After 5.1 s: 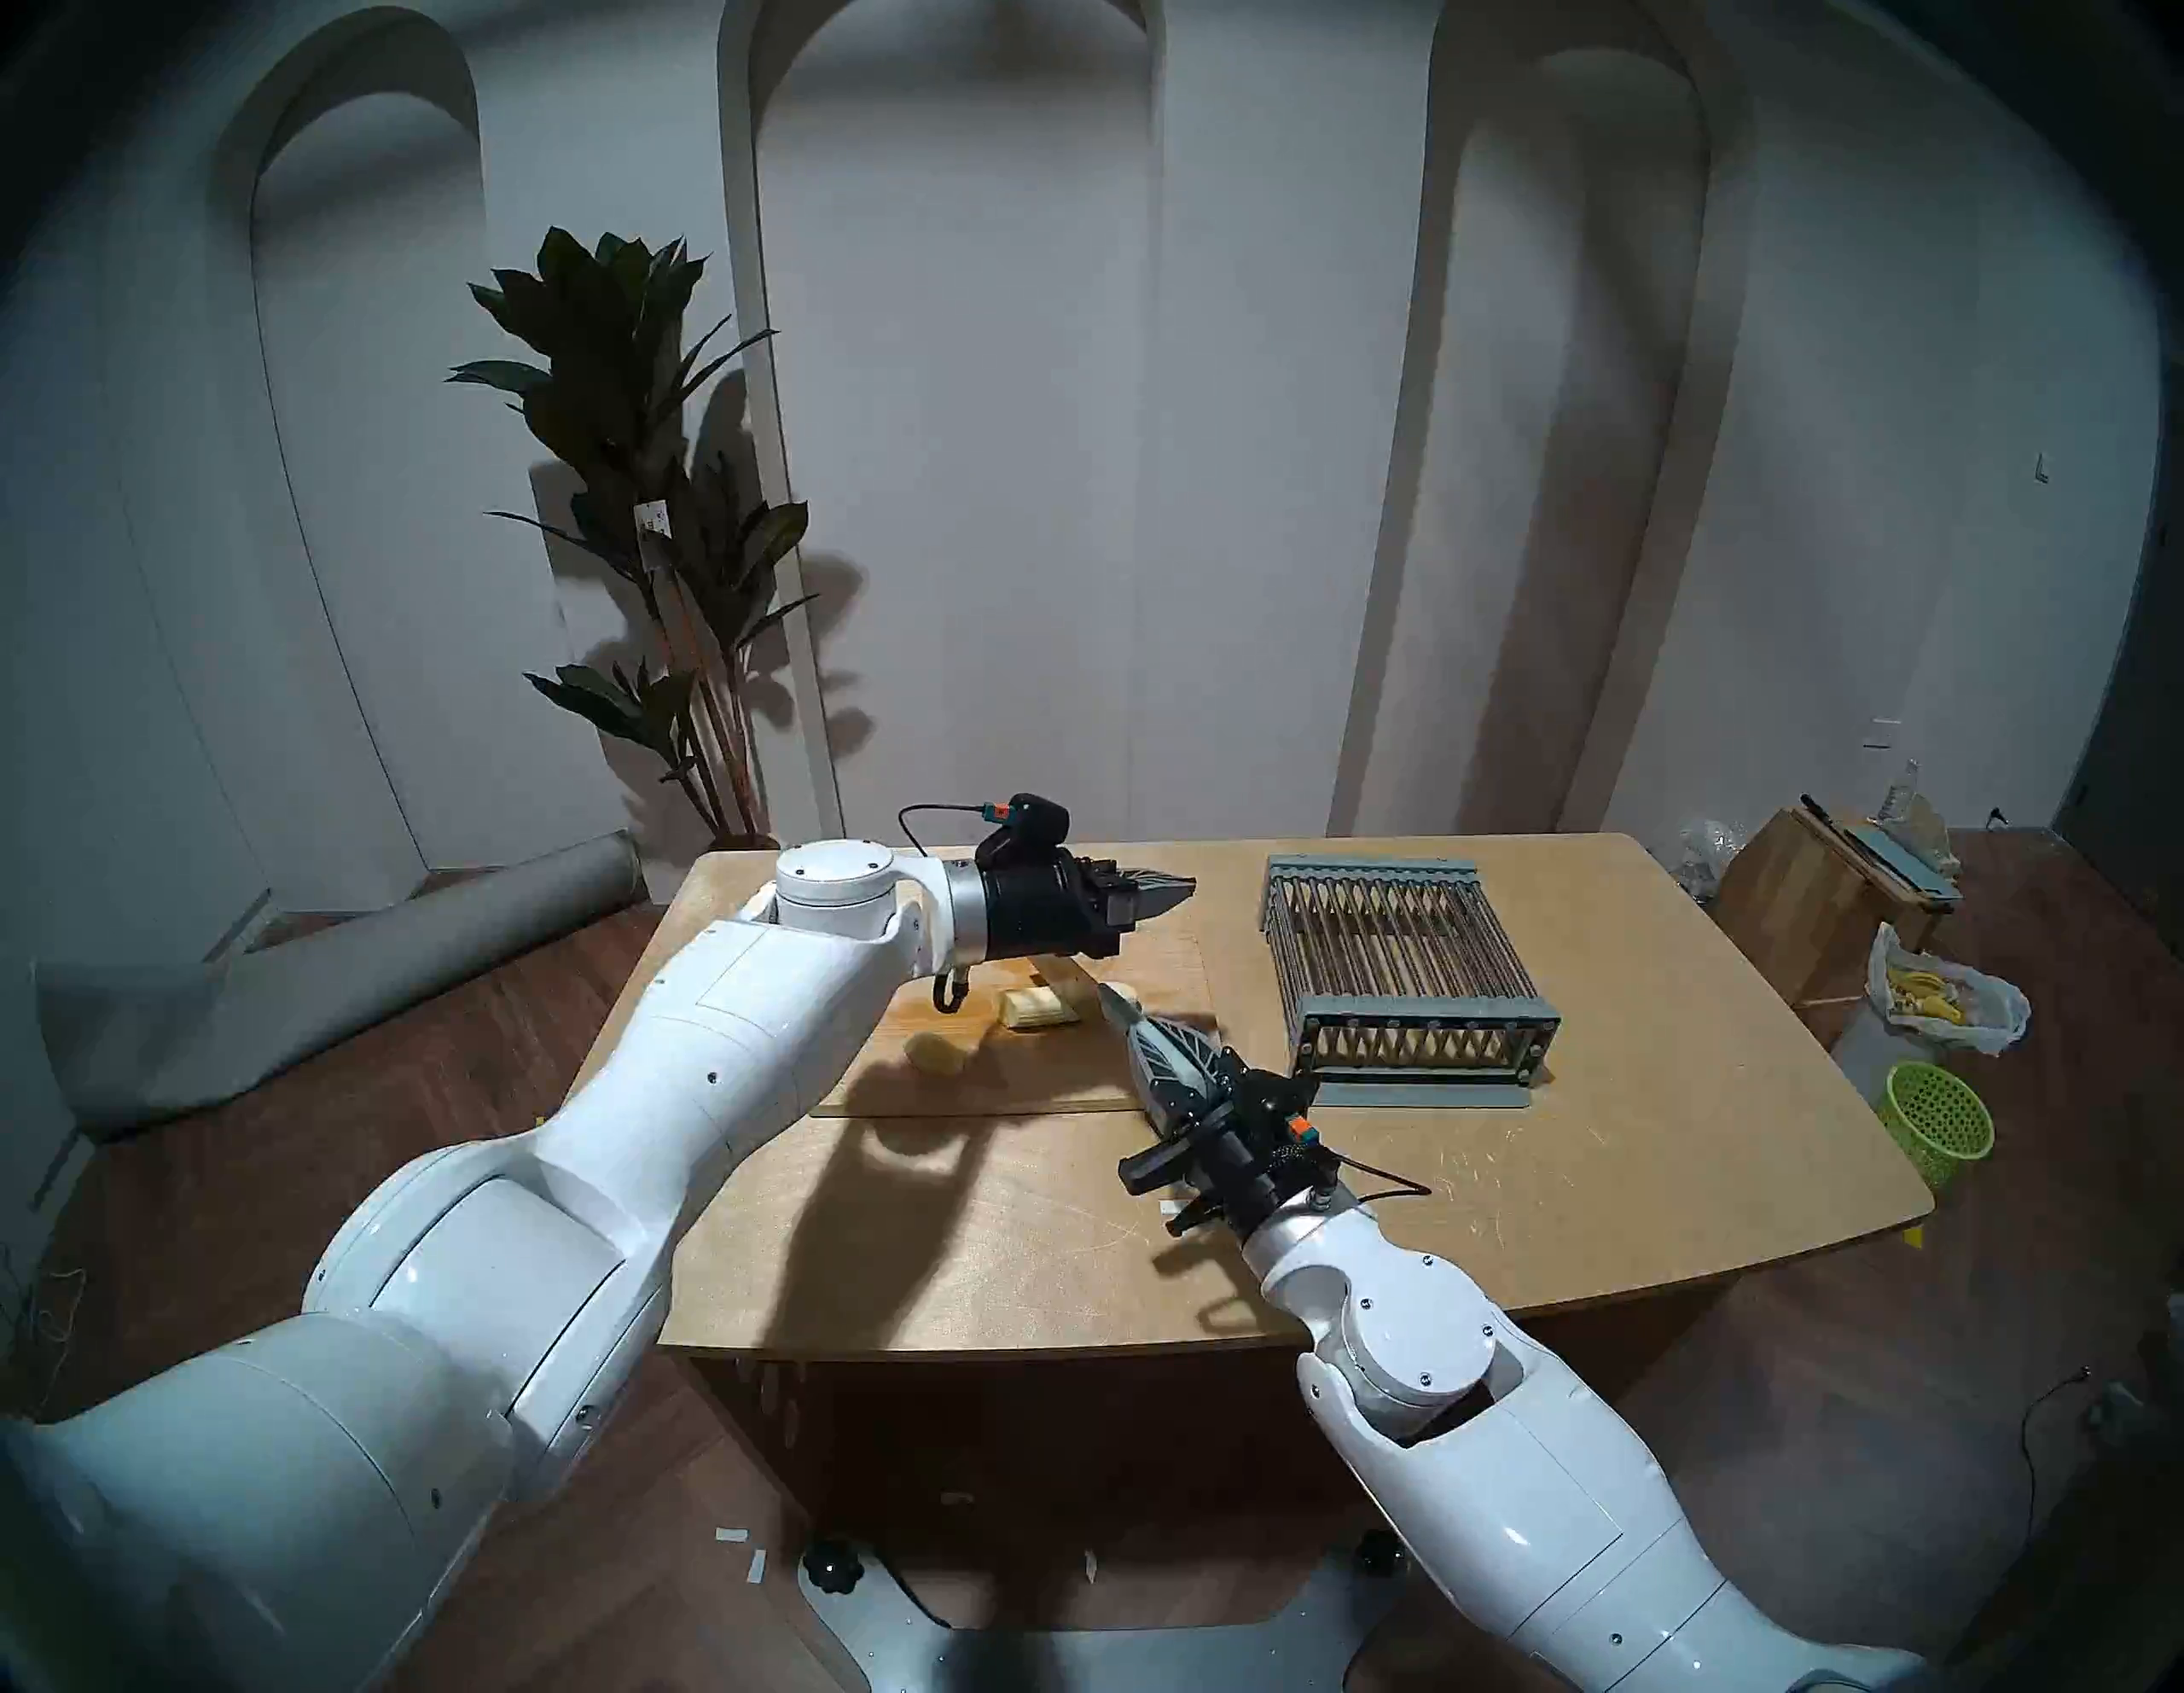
robot's left gripper: (1179, 889)/(1181, 890) (1132, 934)/(1133, 935) (1102, 971)/(1103, 973) (1103, 987)/(1104, 988) (1105, 998)/(1106, 999) (1110, 1006)/(1112, 1007) (1111, 1013)/(1113, 1014) (1084, 994)/(1085, 995) (1069, 985)/(1071, 986) stops
robot's right gripper: (1141, 1022)/(1118, 1032) (1141, 1023)/(1118, 1034) (1142, 1030)/(1119, 1039) (1144, 1042)/(1122, 1051) (1146, 1054)/(1124, 1064) (1148, 1062)/(1126, 1072) (1148, 1068)/(1126, 1078) (1143, 1048)/(1121, 1057) (1149, 1034)/(1127, 1040) (1168, 1033)/(1149, 1032) (1133, 1015)/(1112, 1026)

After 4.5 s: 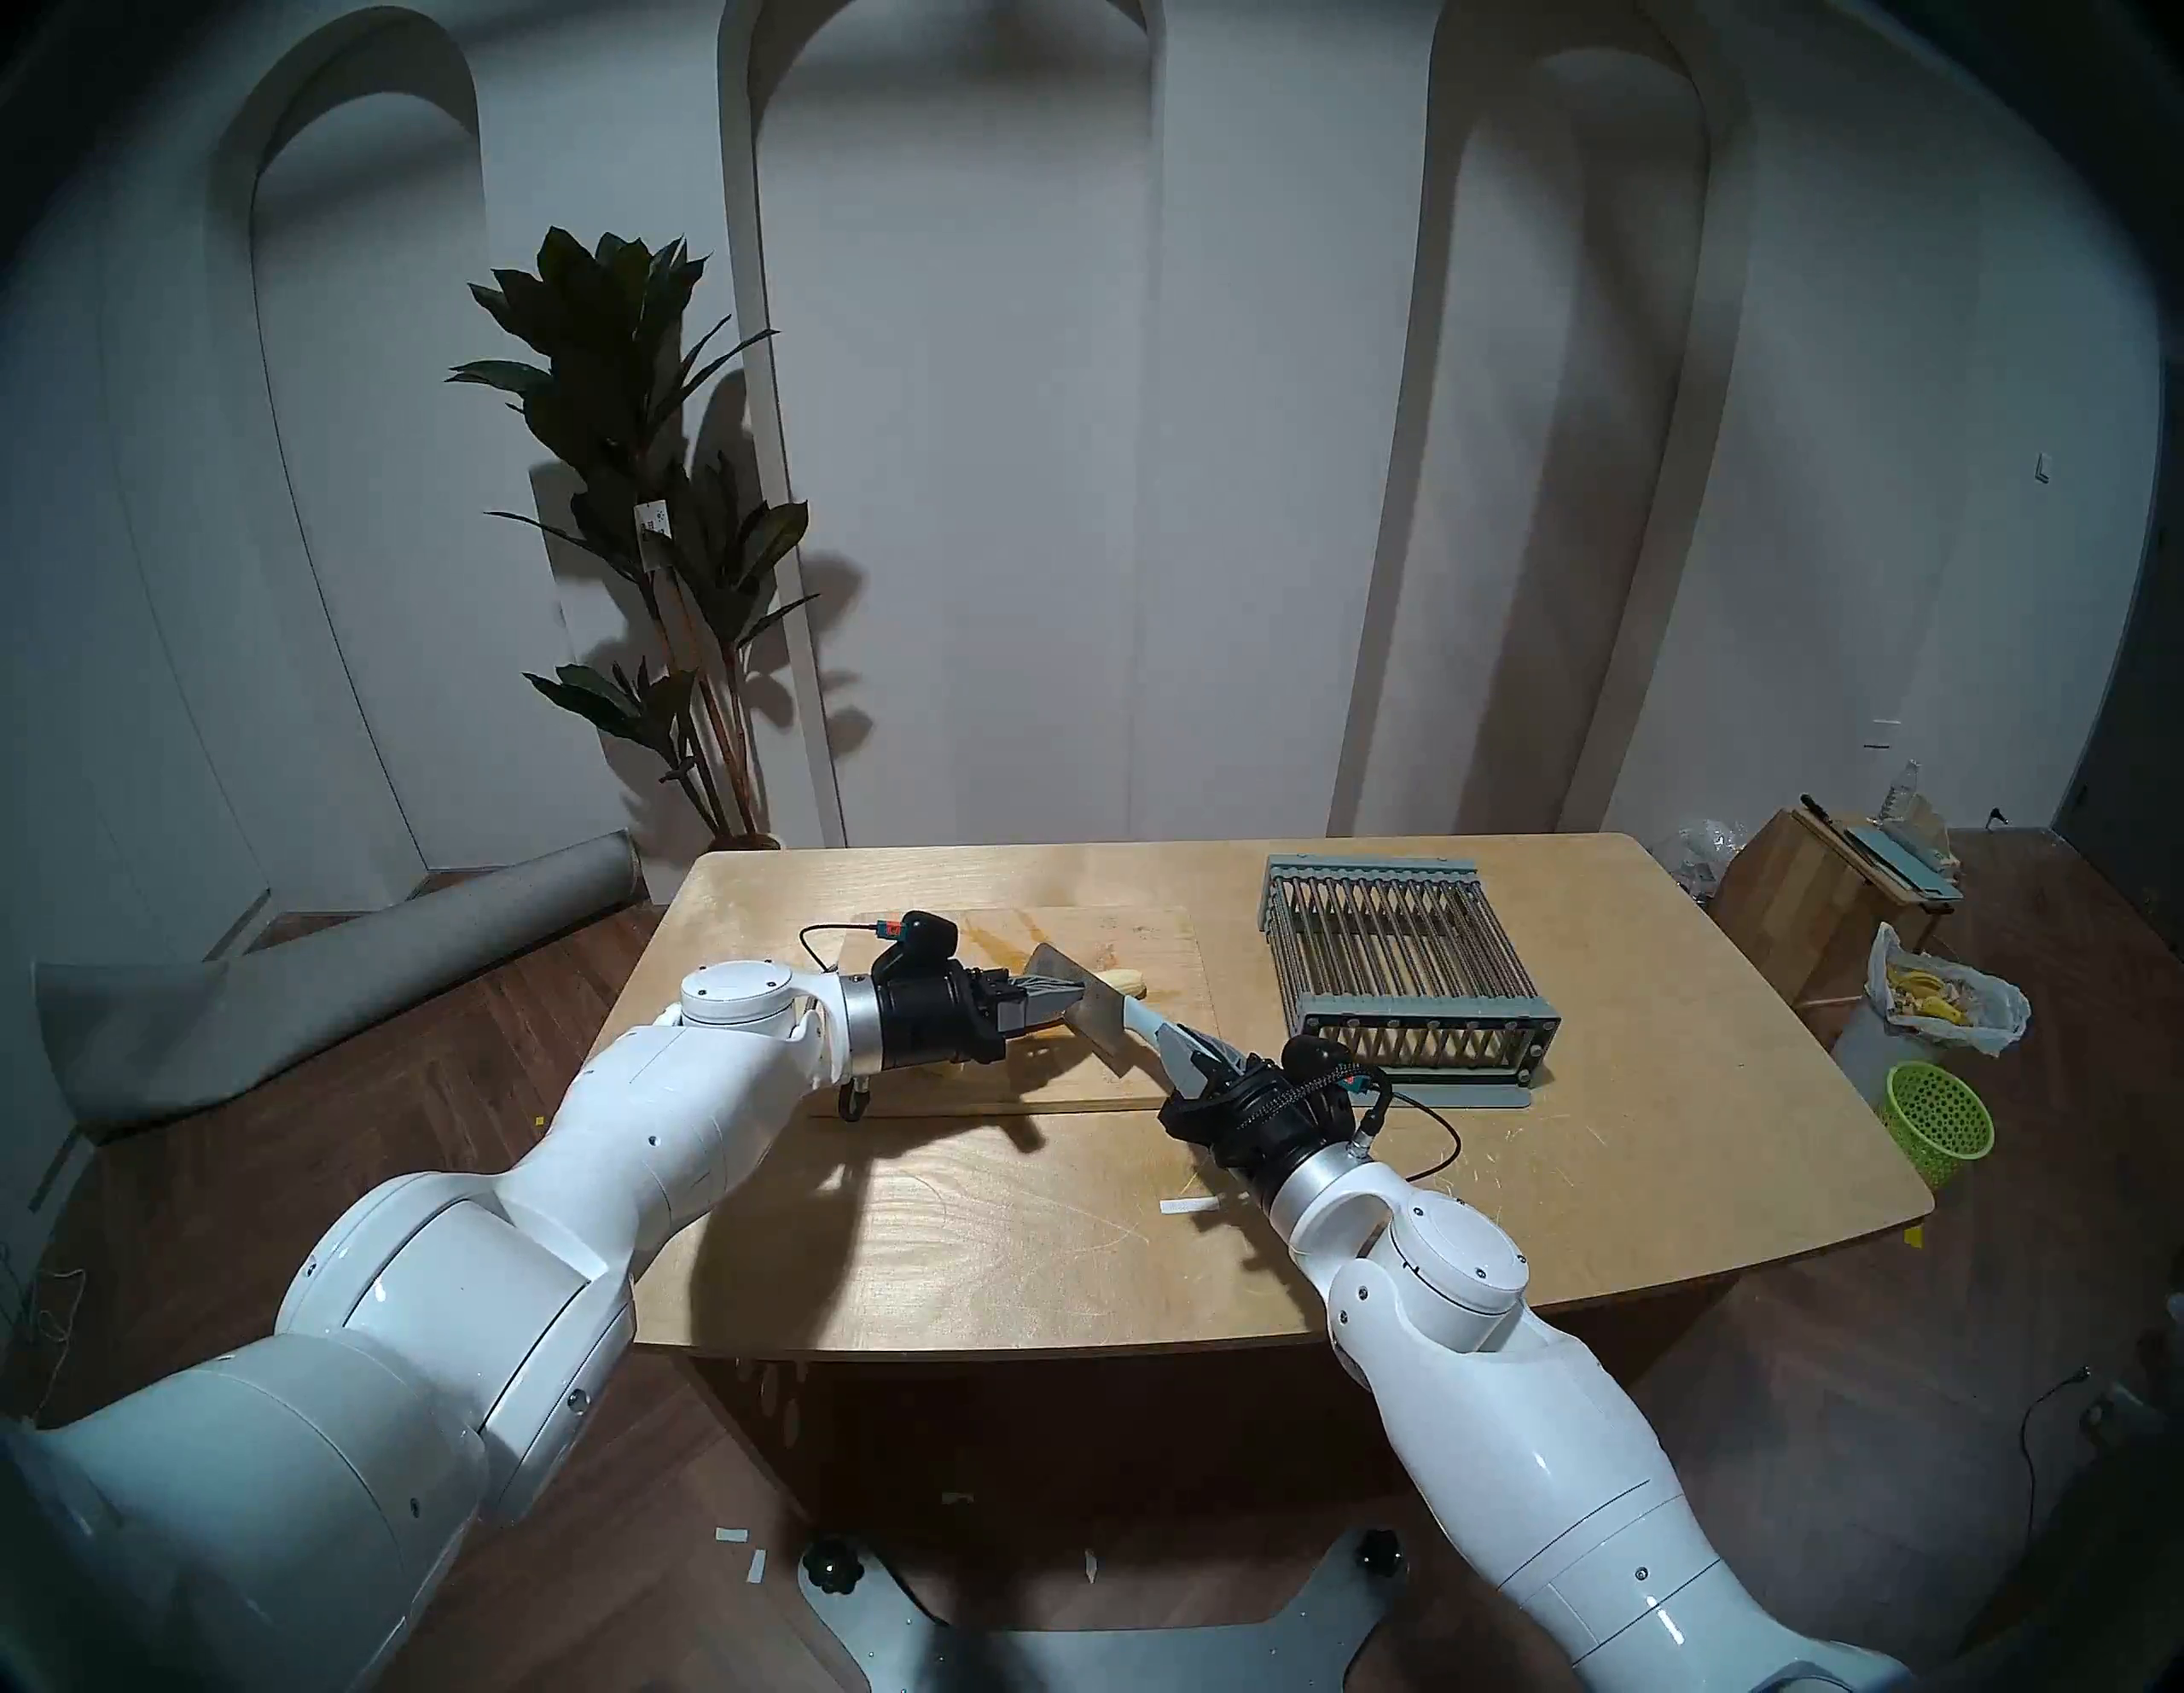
knife with light blue handle: (1119, 1017) (1131, 1006) (1142, 994) (1153, 983) (1170, 987) stops
robot's left gripper: (1069, 994)/(1070, 995) (1065, 975)/(1066, 976) (1071, 947)/(1072, 948) (1087, 935)/(1088, 936) (1102, 961)/(1103, 962) (1095, 982)/(1096, 983) (1089, 983)/(1090, 984) (1102, 919)/(1103, 920) (1171, 919)/(1173, 920) (1155, 968)/(1157, 969) (1150, 968)/(1152, 969)
robot's right gripper: (1167, 1032)/(1148, 1031) (1133, 1012)/(1112, 1024) (1154, 969)/(1132, 983) (1184, 968)/(1161, 980) (1213, 986)/(1191, 996) (1225, 979)/(1204, 987) (1221, 994)/(1200, 1002) (1217, 1003)/(1196, 1011) (1214, 1007)/(1193, 1015) (1212, 1017)/(1191, 1024) (1213, 1027)/(1192, 1034)

